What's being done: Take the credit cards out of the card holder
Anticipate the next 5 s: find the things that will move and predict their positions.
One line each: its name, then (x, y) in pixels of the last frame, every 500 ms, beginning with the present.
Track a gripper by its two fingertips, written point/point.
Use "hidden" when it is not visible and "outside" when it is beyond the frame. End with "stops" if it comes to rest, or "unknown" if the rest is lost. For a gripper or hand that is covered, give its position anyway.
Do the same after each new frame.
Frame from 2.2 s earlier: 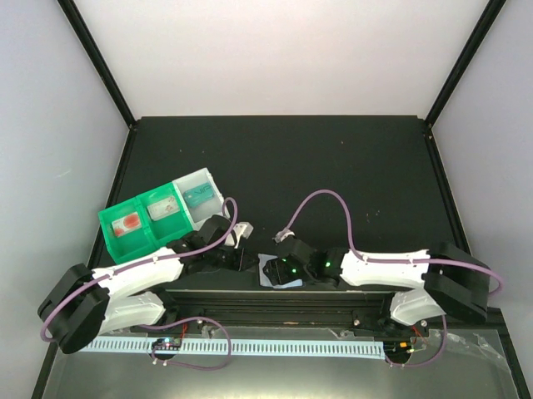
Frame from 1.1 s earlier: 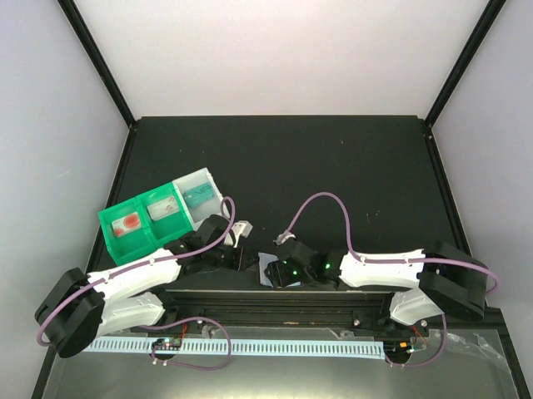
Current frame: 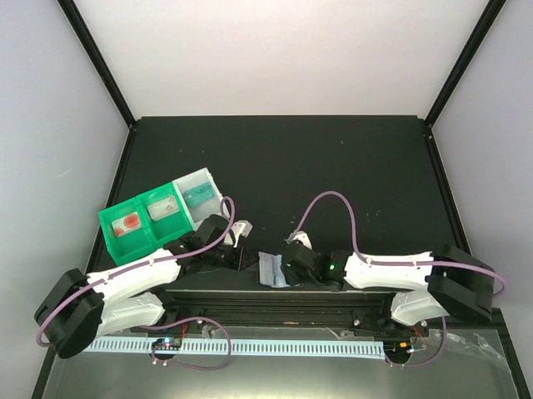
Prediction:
left gripper: (259, 259)/(259, 262) (259, 259)/(259, 262) (259, 259)/(259, 262) (259, 259)/(259, 262) (259, 259)/(259, 262) (258, 259)/(258, 262) (256, 258)/(255, 261) (261, 251)/(260, 256) (267, 259)/(266, 263) (273, 264)/(272, 267) (276, 265)/(275, 268)
right gripper: (281, 265)/(283, 272) (276, 262)/(278, 269) (262, 271)/(266, 279) (261, 273)/(266, 280) (266, 270)/(270, 277) (275, 269)/(279, 275) (289, 267)/(292, 274) (292, 266)/(294, 272) (289, 268)/(291, 274) stops

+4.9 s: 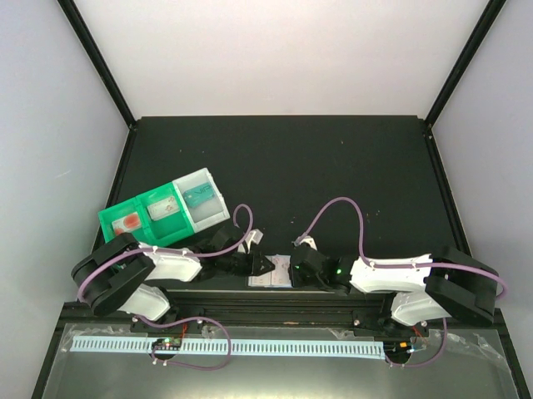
white floral card: (281, 270) (281, 270) (280, 270) (279, 269) (281, 269) (274, 267) (262, 252) (263, 263) (265, 275) (266, 276) (260, 246)
left gripper: (276, 265)/(275, 268) (275, 266)/(274, 268) (272, 265)/(272, 268) (271, 264)/(271, 267) (276, 264)/(276, 266) (270, 263)/(269, 265) (259, 249)/(258, 251) (259, 260)/(258, 263) (260, 271)/(260, 274) (260, 270)/(259, 273) (247, 249)/(246, 253)
right gripper: (288, 269)/(291, 275) (288, 269)/(291, 275) (288, 269)/(291, 275) (288, 269)/(291, 275) (287, 269)/(290, 275) (287, 269)/(289, 274) (287, 263)/(289, 269) (281, 258)/(281, 262) (274, 269)/(274, 274) (273, 267)/(273, 271) (271, 241)/(271, 245)

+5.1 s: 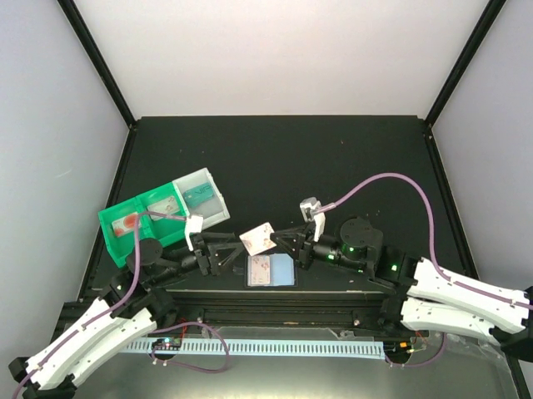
white floral card: (258, 239) (250, 223) (250, 223) (245, 213) (218, 194) (186, 192) (156, 195) (150, 199) (156, 202) (160, 204) (161, 204)
left gripper: (244, 244)/(242, 249) (242, 234)/(242, 238) (242, 232)/(241, 235) (237, 221)/(236, 223) (213, 199)/(212, 201) (183, 195)/(182, 198) (154, 197)/(154, 199) (151, 200)/(150, 202) (159, 202)/(158, 204) stops
right gripper: (271, 235)/(271, 239) (265, 221)/(265, 225) (265, 224)/(264, 228) (268, 241)/(268, 247) (278, 244)/(277, 251) (284, 249)/(283, 255) (288, 254)/(287, 259) (288, 255)/(287, 260) (287, 256)/(286, 261) (287, 254)/(287, 259) (290, 250)/(289, 255)

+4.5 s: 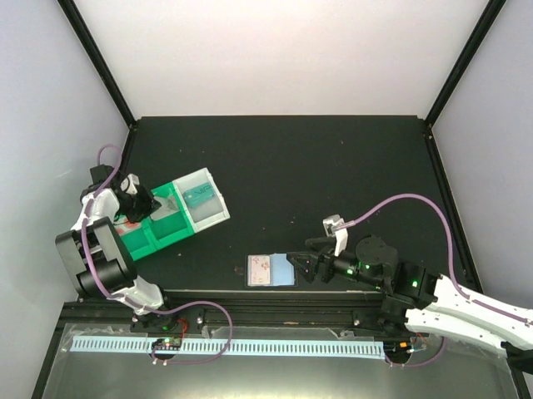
left gripper: (162, 204)/(161, 206) (162, 202)/(161, 204) (165, 201)/(163, 204) (162, 197)/(160, 202) (156, 192)/(155, 200) (157, 192)/(156, 200) (161, 193)/(160, 202) (161, 191)/(160, 200) (183, 182)/(179, 192) (217, 207)/(212, 215) (239, 240)/(234, 245)
right gripper: (287, 254)/(287, 259) (290, 249)/(289, 255) (290, 249)/(290, 255) (291, 249)/(292, 255) (292, 249)/(293, 254) (292, 249)/(293, 254) (292, 249)/(292, 254) (292, 248)/(293, 254) (295, 242)/(299, 250) (284, 253)/(287, 260) (274, 263)/(277, 268)

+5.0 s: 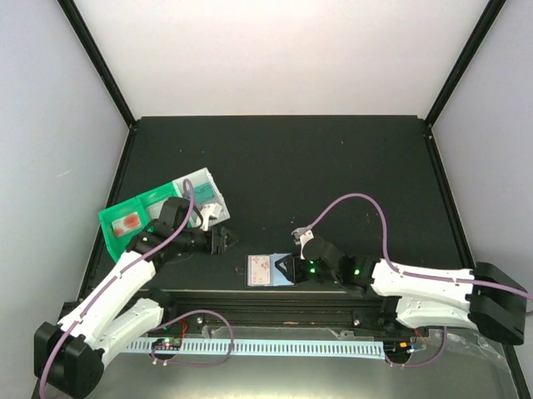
white floral card: (260, 270) (260, 270) (261, 270) (263, 269) (266, 268) (271, 267) (269, 267) (269, 267) (278, 266) (283, 256) (279, 247)
left gripper: (238, 239)/(234, 244) (243, 256)/(241, 261) (251, 267)/(251, 271) (254, 267)/(254, 271) (256, 267)/(256, 270) (256, 266)/(256, 269) (255, 260)/(255, 263) (256, 264)/(256, 267) (257, 264)/(257, 267) (263, 254)/(259, 259) (266, 248)/(264, 252)
right gripper: (275, 263)/(277, 268) (266, 268)/(268, 273) (267, 268)/(269, 271) (270, 264)/(271, 267) (273, 260)/(274, 263) (278, 259)/(279, 263) (274, 260)/(275, 263) (276, 261)/(276, 263) (285, 259)/(286, 262) (290, 251)/(290, 253) (288, 243)/(288, 246)

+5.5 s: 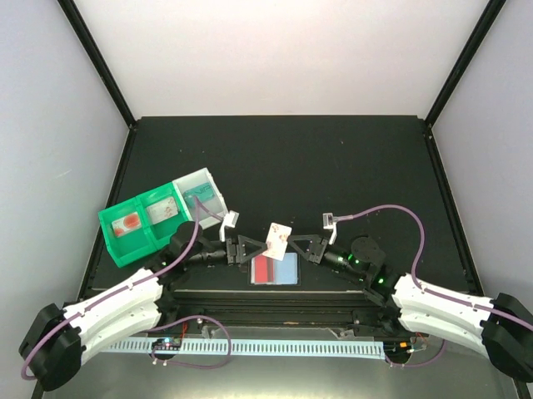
white floral card: (277, 241) (274, 245) (270, 255) (270, 267) (270, 270) (268, 266) (261, 242) (261, 229) (261, 230) (258, 230) (246, 220)
left gripper: (267, 245)/(266, 249) (267, 250)/(267, 253) (262, 260)/(262, 263) (261, 270)/(261, 274) (261, 271)/(261, 275) (260, 257)/(259, 262) (252, 243)/(252, 247) (255, 240)/(254, 244) (253, 241)/(252, 244) (251, 240)/(251, 243) (240, 228)/(239, 231)
right gripper: (287, 238)/(287, 241) (288, 237)/(288, 242) (289, 238)/(289, 244) (274, 246)/(277, 252) (270, 256)/(272, 260) (271, 251)/(271, 255) (270, 229)/(270, 232) (271, 219)/(271, 223) (272, 220)/(272, 224) (275, 221)/(274, 226) (284, 228)/(283, 233)

